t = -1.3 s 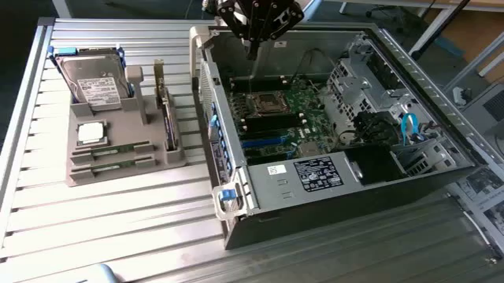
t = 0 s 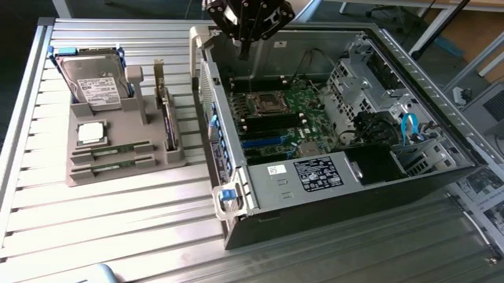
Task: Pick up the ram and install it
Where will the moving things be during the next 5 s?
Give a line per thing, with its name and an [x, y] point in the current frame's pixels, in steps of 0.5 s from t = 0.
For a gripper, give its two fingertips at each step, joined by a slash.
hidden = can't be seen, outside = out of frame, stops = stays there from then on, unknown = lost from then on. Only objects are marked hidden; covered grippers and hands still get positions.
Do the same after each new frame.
gripper: [244, 56]/[244, 56] [242, 56]/[241, 56] [239, 56]/[239, 56] [236, 56]/[236, 56] [234, 56]/[233, 56] [231, 57]/[230, 57] [228, 57]/[228, 57] [225, 57]/[224, 57] [222, 57]/[221, 57] [218, 57]/[218, 57] [215, 57]/[215, 57]

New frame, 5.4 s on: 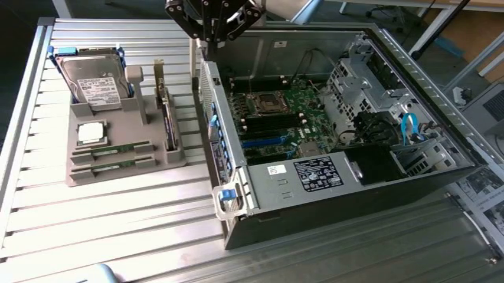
gripper: [213, 57]/[213, 57] [210, 57]/[209, 57] [206, 57]/[205, 57] [201, 58]/[201, 58] [198, 58]/[198, 58] [195, 58]/[195, 58] [192, 58]/[192, 58] [189, 58]/[189, 58] [187, 58]/[186, 58] [183, 58]/[183, 58] [180, 58]/[180, 58]

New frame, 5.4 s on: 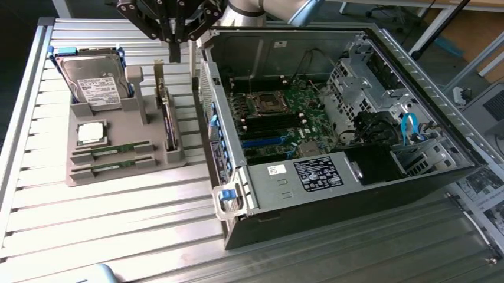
gripper: [178, 58]/[178, 58] [175, 58]/[174, 58] [172, 59]/[172, 59] [170, 59]/[169, 59] [166, 59]/[165, 59] [162, 59]/[162, 59] [158, 59]/[158, 59] [154, 59]/[153, 59] [150, 59]/[149, 59] [142, 60]/[142, 60] [137, 60]/[137, 60]

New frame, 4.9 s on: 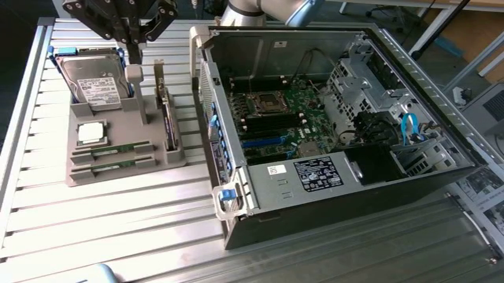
gripper: [138, 60]/[138, 60] [133, 60]/[133, 60] [127, 60]/[127, 60] [121, 60]/[121, 60] [113, 61]/[112, 61] [108, 61]/[107, 61] [103, 61]/[103, 61] [97, 61]/[97, 61] stops

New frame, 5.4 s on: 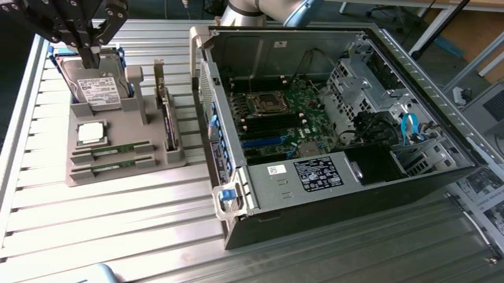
gripper: [96, 64]/[96, 64] [96, 65]/[96, 65] [96, 67]/[96, 67] [96, 68]/[95, 68] [96, 70]/[95, 70] [96, 71]/[95, 71] [96, 73]/[95, 73] [96, 74]/[95, 74] stops

